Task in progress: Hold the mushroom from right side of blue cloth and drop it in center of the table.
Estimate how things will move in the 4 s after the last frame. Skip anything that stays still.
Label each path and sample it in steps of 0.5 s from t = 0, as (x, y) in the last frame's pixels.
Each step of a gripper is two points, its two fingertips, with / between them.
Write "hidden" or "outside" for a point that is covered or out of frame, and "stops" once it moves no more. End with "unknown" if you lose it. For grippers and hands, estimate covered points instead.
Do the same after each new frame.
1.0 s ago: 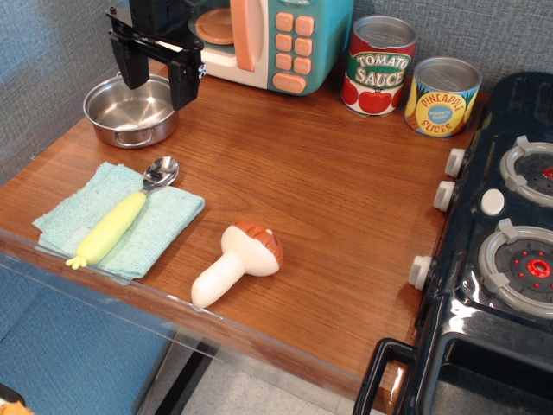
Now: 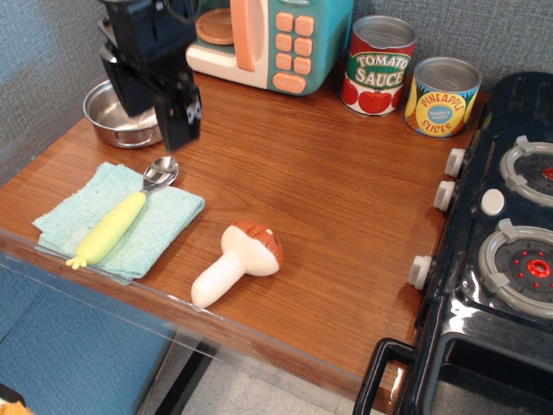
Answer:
toy mushroom with brown cap: (239, 261) (239, 261) (239, 261) (242, 260) (249, 268) (237, 218) (246, 157) (263, 123) (274, 163)
black robot gripper: (136, 114)/(176, 149) (169, 211)/(207, 264) (189, 265)/(220, 322) (198, 264)/(230, 315) (209, 273)/(230, 307) (196, 229)/(212, 247) (210, 169)/(226, 185) (227, 127)/(249, 143) (214, 128)/(258, 152)

